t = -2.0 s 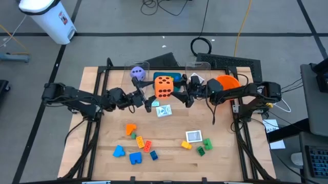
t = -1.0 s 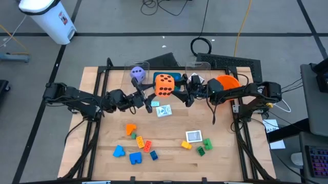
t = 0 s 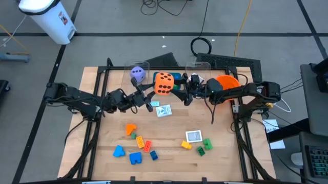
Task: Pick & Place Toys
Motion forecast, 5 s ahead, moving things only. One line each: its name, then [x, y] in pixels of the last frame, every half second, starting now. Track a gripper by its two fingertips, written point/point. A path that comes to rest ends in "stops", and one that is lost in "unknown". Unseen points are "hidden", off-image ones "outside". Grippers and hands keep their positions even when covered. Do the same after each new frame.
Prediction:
large orange die: [164, 83] [163, 83] [163, 84] [161, 83] [156, 75] [145, 70] [136, 71] [138, 80] [137, 86] [136, 87] [135, 89]
robot's left gripper: [158, 86]/[160, 90] [158, 85]/[159, 88] [156, 85]/[158, 88] [154, 83]/[154, 84] [150, 79]/[150, 79] [138, 73]/[138, 73] [130, 76]/[130, 76] [132, 82]/[132, 82] [132, 87]/[132, 87] [130, 86]/[130, 86] [130, 84]/[130, 88]

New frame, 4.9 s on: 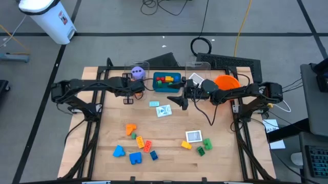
robot's left gripper: [131, 86]/[131, 89] [133, 79]/[133, 85] [131, 97]/[130, 102] [130, 115]/[128, 119] [138, 127]/[136, 131] [141, 126]/[139, 130] [145, 133]/[143, 137] [130, 147]/[128, 150] [122, 148]/[122, 150] [121, 134]/[123, 136] [121, 127]/[123, 129]
robot's right gripper: [167, 97]/[167, 86] [167, 97]/[167, 87] [167, 102]/[166, 91] [167, 108]/[166, 96] [169, 120]/[165, 107] [171, 131]/[168, 118] [171, 134]/[168, 121] [171, 133]/[168, 120] stops

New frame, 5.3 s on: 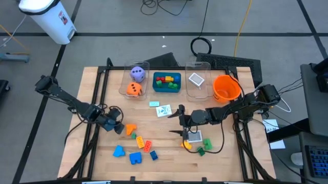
orange triangular block: [130, 129] [130, 129] [130, 129] [132, 128] [135, 131] [137, 133] [138, 134] [138, 134] [137, 134] [137, 134] hidden
robot's left gripper: [123, 126]/[125, 128] [125, 128]/[127, 129] [126, 128]/[129, 131] [128, 130]/[132, 133] [132, 133]/[133, 134] [134, 132]/[134, 132] [134, 132]/[134, 133] [136, 130]/[136, 132] [132, 133]/[133, 135] [136, 131]/[135, 133] [138, 130]/[137, 134]

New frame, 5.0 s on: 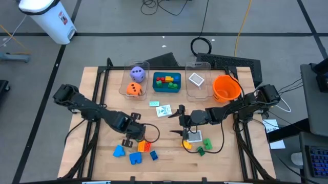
robot's left gripper: [138, 130]/[137, 134] [142, 129]/[139, 138] [142, 128]/[137, 139] [140, 125]/[135, 135] [142, 130]/[138, 140] [141, 124]/[137, 134] [143, 128]/[139, 138] [143, 128]/[139, 138] [144, 130]/[139, 140] [146, 128]/[141, 137] [145, 128]/[140, 137]

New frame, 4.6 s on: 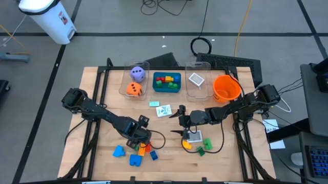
orange triangular block: hidden hidden hidden hidden hidden hidden hidden [158, 93] [166, 94] [168, 96] [170, 97]
robot's left gripper: [146, 127]/[141, 137] [145, 128]/[140, 137] [144, 129]/[140, 135] [143, 130]/[142, 133] [144, 125]/[143, 129] [141, 106]/[141, 110] [148, 91]/[149, 95] [164, 87]/[165, 92] [171, 88]/[172, 92] [173, 94]/[173, 98] [174, 95]/[174, 99]
robot's right gripper: [170, 131]/[169, 118] [170, 131]/[169, 118] [170, 131]/[169, 118] [170, 131]/[169, 118] [170, 131]/[169, 118] [170, 131]/[169, 118] [167, 125]/[168, 113] [163, 109]/[165, 100] [163, 104]/[167, 96] stops

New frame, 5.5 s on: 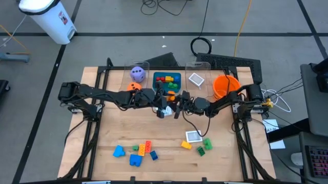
orange triangular block: [171, 96] [171, 96] [170, 92] [169, 88] [168, 85] stops
robot's left gripper: [174, 95]/[175, 100] [174, 94]/[175, 101] [171, 89]/[172, 99] [154, 85]/[155, 96] [146, 96]/[147, 105] [150, 105]/[150, 114] stops
robot's right gripper: [164, 101]/[166, 98] [165, 100]/[166, 98] [165, 100]/[166, 98] [168, 94]/[169, 92] [169, 80]/[169, 79] [169, 80]/[169, 80] [164, 87]/[164, 85] [161, 88]/[162, 86] [161, 88]/[162, 86] [159, 100]/[159, 97] [164, 120]/[164, 118]

